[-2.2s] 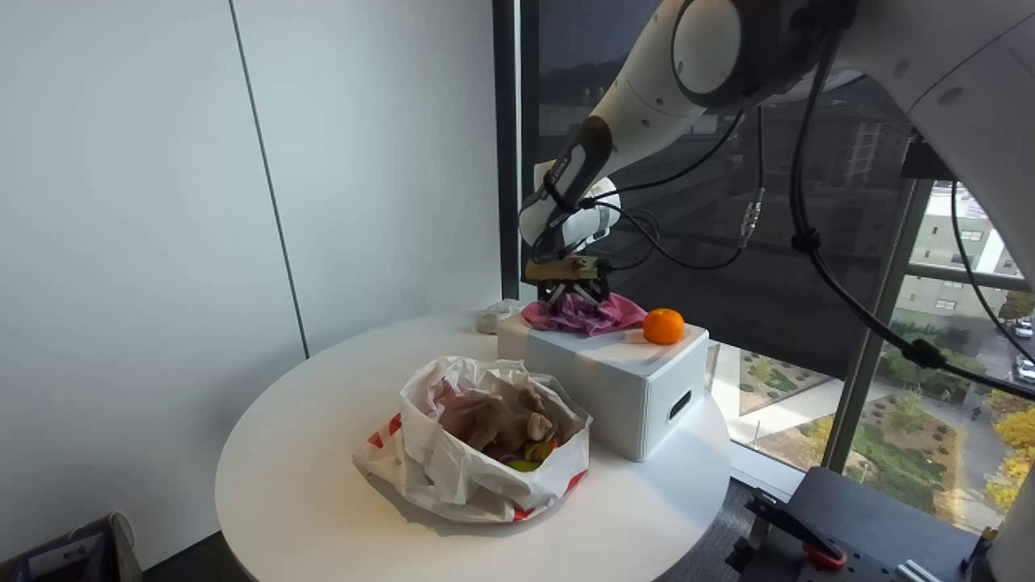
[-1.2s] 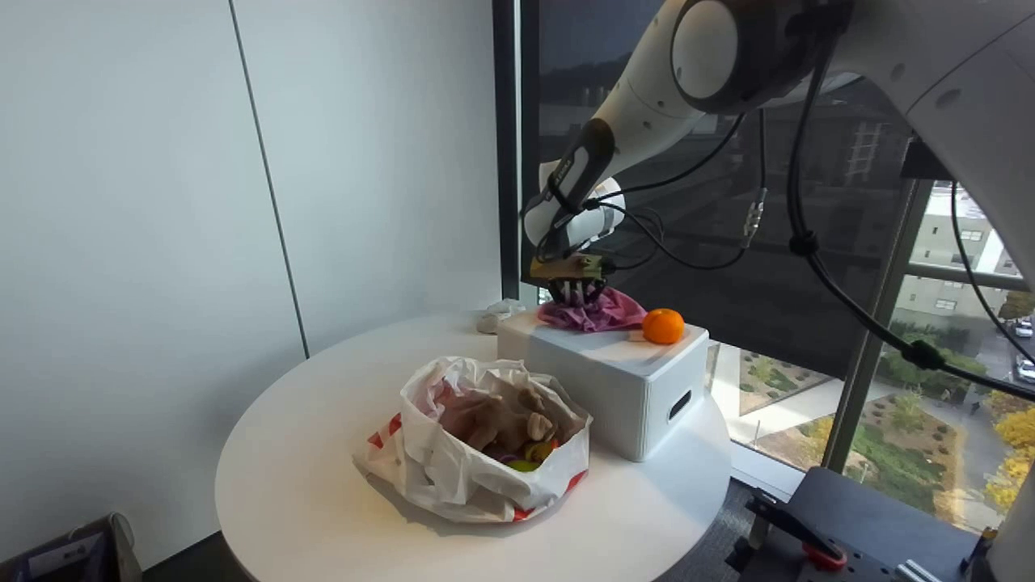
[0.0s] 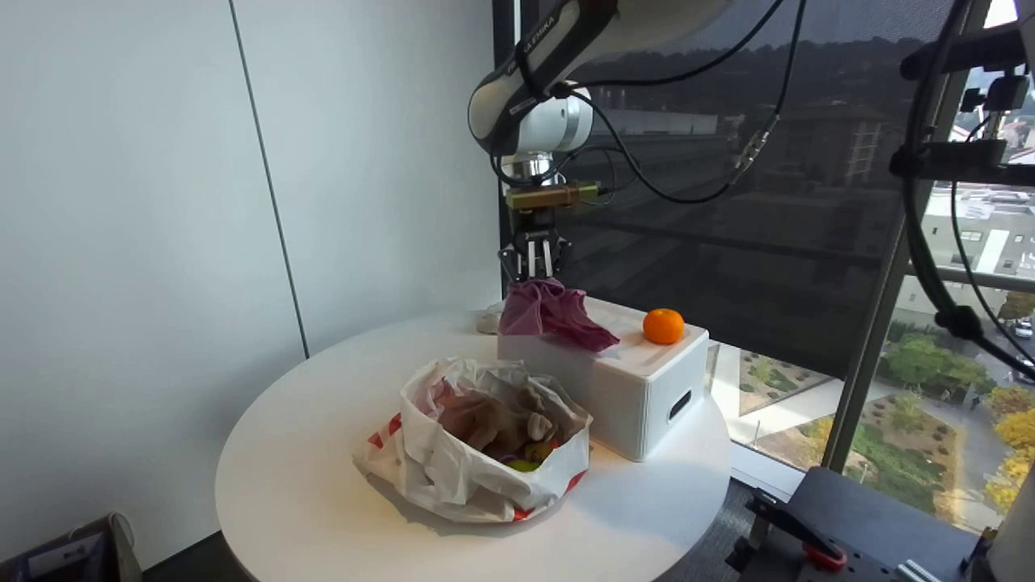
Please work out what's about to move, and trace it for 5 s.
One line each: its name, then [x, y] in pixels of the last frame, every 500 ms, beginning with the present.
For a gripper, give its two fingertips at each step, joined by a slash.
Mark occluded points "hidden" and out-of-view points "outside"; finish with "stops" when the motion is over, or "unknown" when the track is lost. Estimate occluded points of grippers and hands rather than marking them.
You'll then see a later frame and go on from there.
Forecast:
pink cloth: [553, 317] [534, 346] [515, 375] [498, 399] [493, 402] stops
gripper: [549, 298]/[541, 299] [506, 321]/[498, 324] [501, 346]/[493, 350] [497, 387]/[490, 391] [473, 407]/[466, 411] [492, 404]/[466, 416] [521, 353]/[473, 367] [586, 313]/[541, 318] [635, 303]/[592, 302] [655, 312]/[616, 307] [679, 325]/[643, 318]

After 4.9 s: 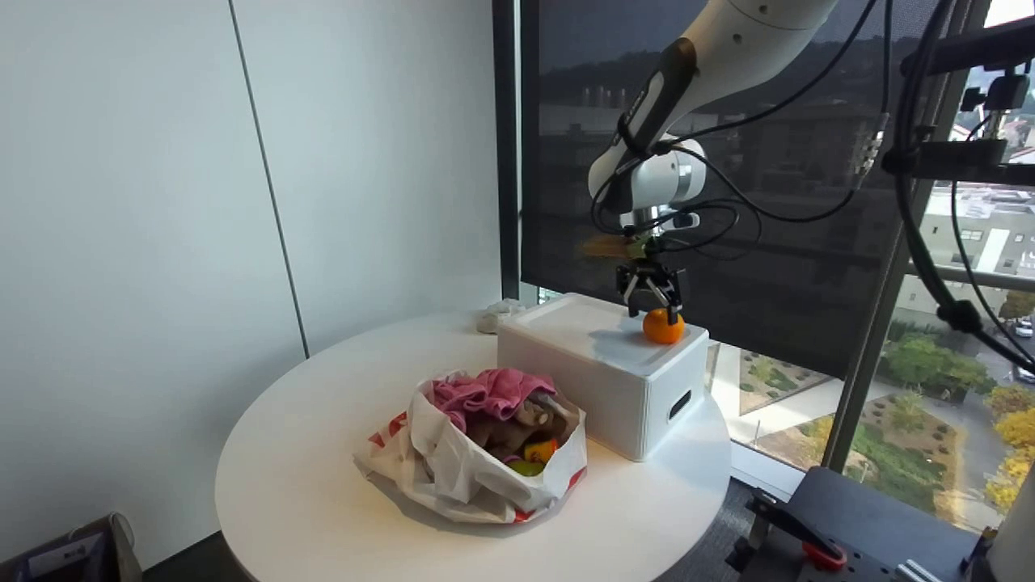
orange fruit: [663, 327] [670, 327] [670, 327] [650, 317] [568, 325] [546, 354] [534, 385] [533, 408] [532, 432] [545, 446] [545, 446]
gripper: [673, 324]/[637, 317] [687, 328]/[651, 321] [689, 334]/[655, 328] [670, 326]/[638, 320] [585, 329]/[549, 328] [554, 350]/[513, 358] [554, 379]/[517, 397] [542, 385]/[513, 412] [542, 418]/[523, 450] [546, 421]/[526, 460] [553, 377]/[525, 409]

